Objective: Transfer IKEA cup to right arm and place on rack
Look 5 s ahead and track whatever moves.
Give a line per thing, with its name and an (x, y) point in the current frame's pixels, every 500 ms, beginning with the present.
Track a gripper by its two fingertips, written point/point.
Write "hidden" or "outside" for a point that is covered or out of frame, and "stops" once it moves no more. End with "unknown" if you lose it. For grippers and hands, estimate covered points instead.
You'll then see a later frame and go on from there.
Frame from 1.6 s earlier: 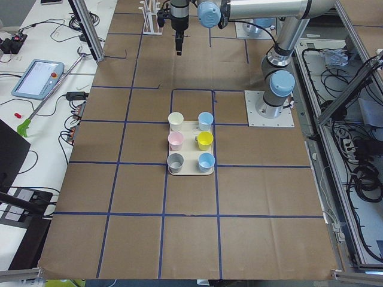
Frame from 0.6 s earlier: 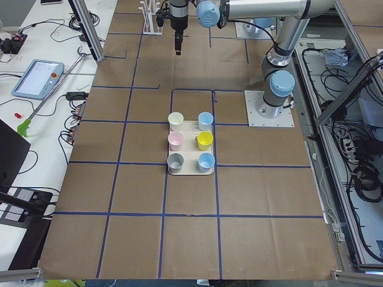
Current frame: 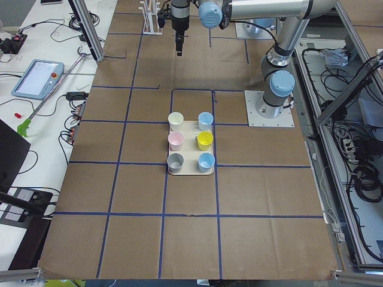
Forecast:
cream white cup: (176, 121) (176, 121) (176, 121) (176, 121) (176, 121) (176, 121) (177, 122) (178, 123) (178, 121) (174, 111) (169, 101)
robot's left gripper: (180, 56)/(181, 44) (177, 67)/(177, 54) (177, 88)/(178, 74) (176, 100)/(178, 86) (176, 113)/(177, 99) (179, 118)/(180, 105) (180, 119)/(181, 106) (180, 121)/(181, 111) (180, 119)/(180, 118) (175, 111)/(175, 110) (173, 93)/(173, 93)

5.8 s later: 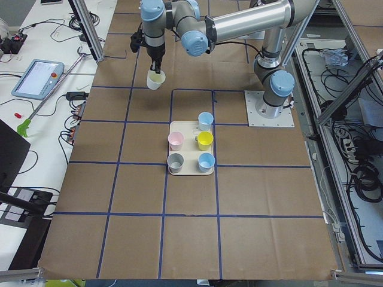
cream white cup: (156, 80) (150, 54) (148, 34) (155, 29) (163, 23) (168, 20) stops
robot's left gripper: (159, 73)/(159, 73) (149, 44)/(150, 43) (155, 29)/(156, 28) (171, 21)/(172, 21) (174, 21)/(174, 21) (176, 19)/(176, 18) stops
robot's right gripper: (168, 0)/(174, 4) outside/(178, 6) outside/(184, 10) outside/(187, 13) (181, 1)/(188, 15) (175, 6)/(182, 20) (170, 9)/(178, 22) (165, 9)/(173, 23) (163, 10)/(171, 23) (163, 11)/(171, 24) (163, 14)/(170, 24)

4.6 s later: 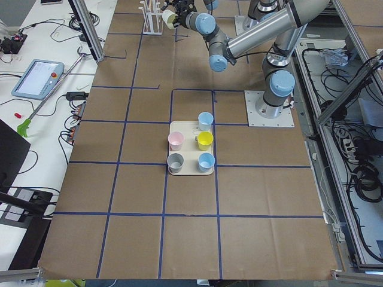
cream white cup: (170, 19) (170, 19) (170, 19) (166, 16) (162, 12) (156, 8) (149, 4) hidden hidden hidden hidden
robot's left gripper: (177, 18)/(178, 18) (177, 18)/(178, 18) (177, 17)/(178, 17) (172, 20)/(183, 13) (166, 28)/(178, 18) (159, 44)/(169, 32) (152, 52)/(160, 39) (161, 52)/(168, 40) (178, 48)/(182, 36) (188, 49)/(190, 36) (195, 69)/(194, 55)
robot's right gripper: (163, 11)/(171, 24) (163, 14)/(169, 24) (163, 15)/(169, 24) (163, 14)/(169, 24) (159, 11)/(165, 21) (150, 2)/(154, 10) outside outside outside outside (132, 0)/outside

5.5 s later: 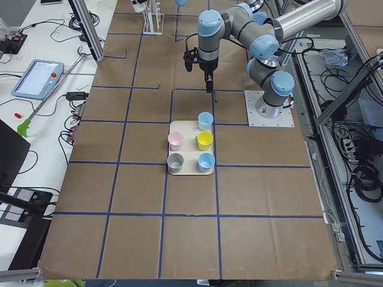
cream white cup: (139, 5) (140, 8) (141, 12) stops
light blue cup: (205, 121) (205, 121) (205, 121) (205, 121) (205, 121) (204, 121) (202, 120) (200, 120) (190, 109) (173, 92) (156, 74)
robot's left gripper: (208, 91)/(207, 76) (212, 100)/(210, 85) (210, 110)/(209, 96) (209, 116)/(209, 102) (206, 120)/(206, 106) (206, 120)/(206, 107) (207, 119)/(207, 113) (203, 115)/(203, 114) (195, 104)/(195, 103) (183, 90)/(183, 90) (159, 69)/(159, 68)
robot's right gripper: (133, 3)/outside (134, 3)/outside outside outside outside outside outside/(169, 6) outside/(169, 8) stops

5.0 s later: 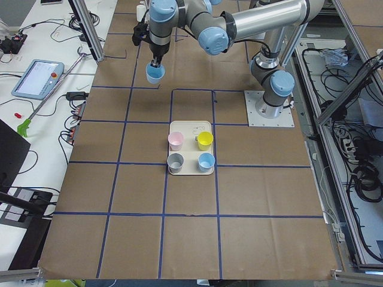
light blue cup: (155, 73) (150, 50) (145, 28) (153, 28) (161, 28) (165, 26) (167, 23) stops
robot's left gripper: (158, 66)/(158, 66) (149, 36)/(149, 35) (150, 23)/(150, 23) (160, 25)/(161, 25) (169, 30)/(169, 30) (174, 24)/(174, 24) stops
robot's right gripper: outside/(170, 8) outside/(170, 9) outside/(170, 9) outside/(171, 10) (168, 1)/(173, 14) (169, 6)/(176, 19) (169, 5)/(176, 18) (168, 5)/(176, 19) (165, 9)/(173, 22) (164, 12)/(172, 25) (163, 14)/(172, 28)

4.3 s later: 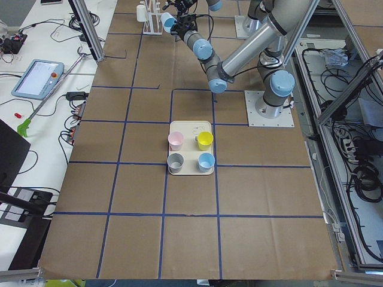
robot's left gripper: (176, 22)/(176, 22) (176, 22)/(176, 22) (176, 22)/(176, 22) (176, 22)/(176, 22) (173, 23)/(179, 21) (169, 25)/(184, 20) (165, 31)/(180, 25) (154, 45)/(168, 37) (137, 61)/(148, 50) (135, 61)/(144, 50) (147, 57)/(153, 43)
robot's right gripper: (164, 11)/(172, 24) (163, 13)/(172, 27) (163, 15)/(171, 28) (163, 17)/(171, 28) (163, 18)/(170, 28) (163, 18)/(170, 28) (163, 18)/(170, 27) (160, 16)/(167, 25) (149, 2)/(154, 9) outside outside

